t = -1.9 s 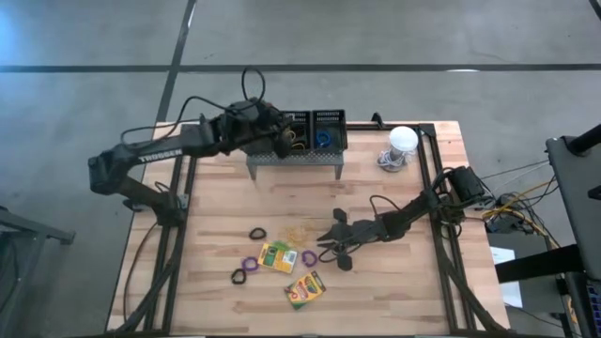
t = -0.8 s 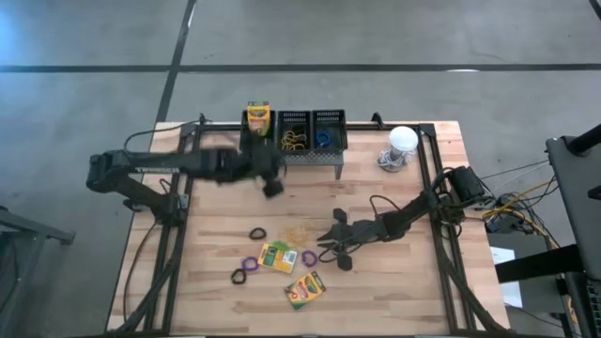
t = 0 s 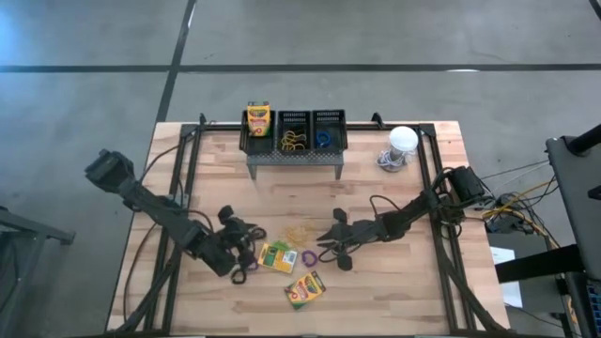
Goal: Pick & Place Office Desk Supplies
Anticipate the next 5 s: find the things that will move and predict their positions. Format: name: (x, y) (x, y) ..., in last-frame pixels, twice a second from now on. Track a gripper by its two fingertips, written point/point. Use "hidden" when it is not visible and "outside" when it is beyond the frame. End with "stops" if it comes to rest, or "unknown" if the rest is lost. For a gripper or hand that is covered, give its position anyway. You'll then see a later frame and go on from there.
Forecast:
black hair tie: (257, 234) (257, 234) (257, 234) (265, 238) (289, 229) (297, 232) (297, 237) (301, 225) (313, 185) (321, 154) (324, 136)
robot's left gripper: (258, 225)/(261, 231) (248, 223)/(252, 230) (253, 225)/(256, 233) (263, 233)/(264, 235) (285, 227)/(286, 228) (293, 230)/(294, 230) (292, 236)/(293, 237) (294, 238)/(294, 239) (281, 228)/(286, 243) (268, 221)/(274, 233) (265, 218)/(271, 229)
robot's right gripper: (317, 245)/(317, 241) (317, 245)/(317, 241) (317, 245)/(317, 241) (317, 245)/(317, 241) (314, 246)/(314, 241) (309, 245)/(310, 233) (299, 243)/(301, 231) (298, 243)/(298, 239) (308, 225)/(308, 224) (327, 138)/(328, 137) (320, 135)/(325, 130)

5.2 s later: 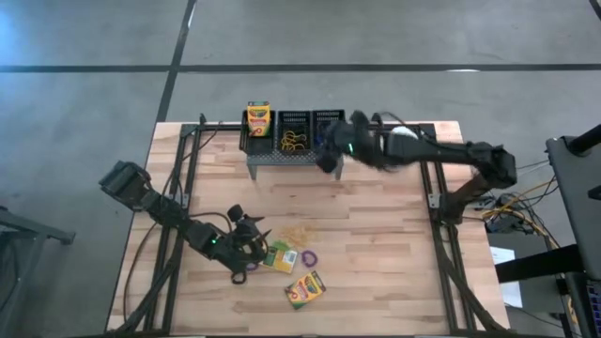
yellow crayon box: (278, 258) (278, 258) (278, 258) (278, 258) (278, 258) (278, 258) (278, 258) (280, 258) (285, 260) (284, 238) (273, 181)
robot's left gripper: (265, 218)/(271, 230) (274, 225)/(279, 238) (279, 226)/(283, 240) (273, 241)/(275, 255) (269, 248)/(270, 262) (255, 259)/(252, 273) (260, 249)/(255, 258) (267, 251)/(262, 259) (271, 264)/(269, 267) (274, 260)/(274, 260) (266, 180)/(266, 180)
robot's right gripper: (322, 140)/(328, 133) (323, 230)/(325, 223) (318, 237)/(320, 232) (298, 258)/(298, 249) (304, 261)/(305, 246) (297, 265)/(296, 249) (297, 265)/(297, 249) (298, 265)/(297, 249) (298, 265)/(297, 250) (306, 262)/(307, 246) (312, 262)/(314, 247)

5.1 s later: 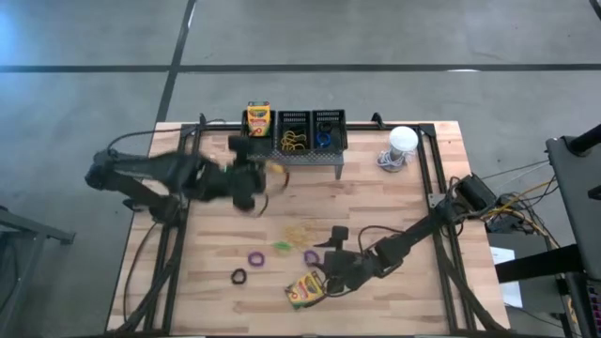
yellow crayon box: (270, 169) (262, 131) hidden hidden (257, 137) (256, 137) (256, 137) (256, 137) (257, 136) (259, 130) (260, 124)
robot's left gripper: (264, 161)/(264, 161) (253, 122)/(253, 122) (249, 122)/(249, 122) (252, 123)/(252, 124) (253, 110)/(253, 118) (244, 160)/(243, 168) (250, 149)/(250, 162) (249, 146)/(249, 153) (251, 147)/(251, 147) (255, 129)/(255, 130) (251, 117)/(251, 117)

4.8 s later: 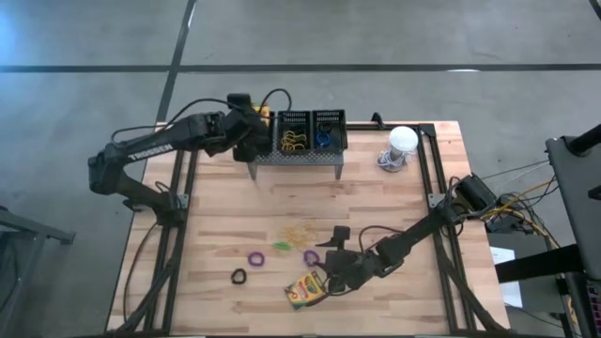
robot's left gripper: (253, 120)/(253, 120) (252, 115)/(252, 115) (254, 112)/(254, 112) (257, 109)/(257, 111) (245, 98)/(246, 105) (220, 134)/(221, 136) (240, 138)/(240, 138) (231, 139)/(231, 139) (246, 207)/(246, 207) (249, 259)/(249, 260) (264, 255)/(264, 255)
robot's right gripper: (314, 262)/(316, 246) (314, 261)/(316, 246) (314, 261)/(316, 246) (315, 261)/(317, 246) (315, 261)/(317, 246) (315, 261)/(316, 246) (315, 261)/(316, 246) (314, 259)/(317, 244) (316, 246)/(322, 233) (313, 241)/(316, 228) (311, 237)/(312, 232)

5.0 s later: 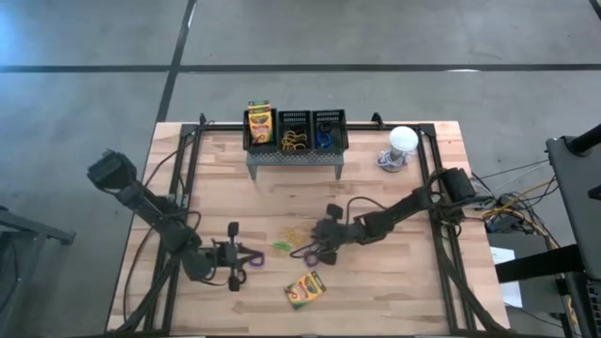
yellow rubber band: (295, 235) (295, 235) (295, 235) (298, 231) (305, 223) (312, 214) (316, 210) (316, 210) (313, 204) (308, 158) (296, 122)
robot's left gripper: (264, 255)/(264, 255) (267, 247)/(267, 248) (268, 247)/(268, 247) (268, 246)/(268, 247) (271, 246)/(271, 247) (301, 219)/(300, 230) (317, 204)/(318, 216) (316, 207)/(316, 210) (316, 209)/(316, 209) (306, 147)/(306, 147) (294, 108)/(295, 109)
robot's right gripper: (311, 237)/(312, 232) (308, 220)/(308, 220) (299, 237)/(300, 231) (298, 231)/(298, 230) (310, 204)/(310, 204) (322, 206)/(322, 205) (319, 209)/(319, 209) (319, 210)/(319, 210) (321, 215)/(322, 212) (338, 228)/(341, 222) (344, 227)/(347, 222)

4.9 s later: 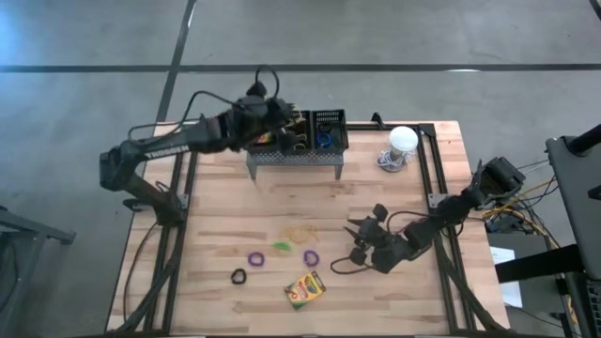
purple hair tie: (311, 258) (311, 258) (311, 258) (311, 258) (311, 258) (309, 260) (312, 219) (322, 150) (324, 137) stops
yellow rubber band: (297, 119) (295, 129) (294, 136) stops
robot's left gripper: (293, 105)/(294, 106) (291, 113)/(292, 115) (277, 118)/(283, 127) (279, 201)/(280, 210) (270, 239)/(269, 248) (270, 237)/(270, 245) (270, 236)/(270, 245) (270, 234)/(270, 243) (270, 234)/(270, 243) (270, 235)/(270, 243) (286, 265)/(285, 273)
robot's right gripper: (344, 227)/(347, 222) (344, 226)/(347, 222) (344, 227)/(346, 222) (337, 230)/(339, 226) (312, 267)/(311, 256) (309, 268)/(308, 261) (310, 242)/(310, 241) (323, 141)/(324, 140) (325, 139)/(328, 136) (322, 162)/(327, 154) (333, 274)/(333, 265)

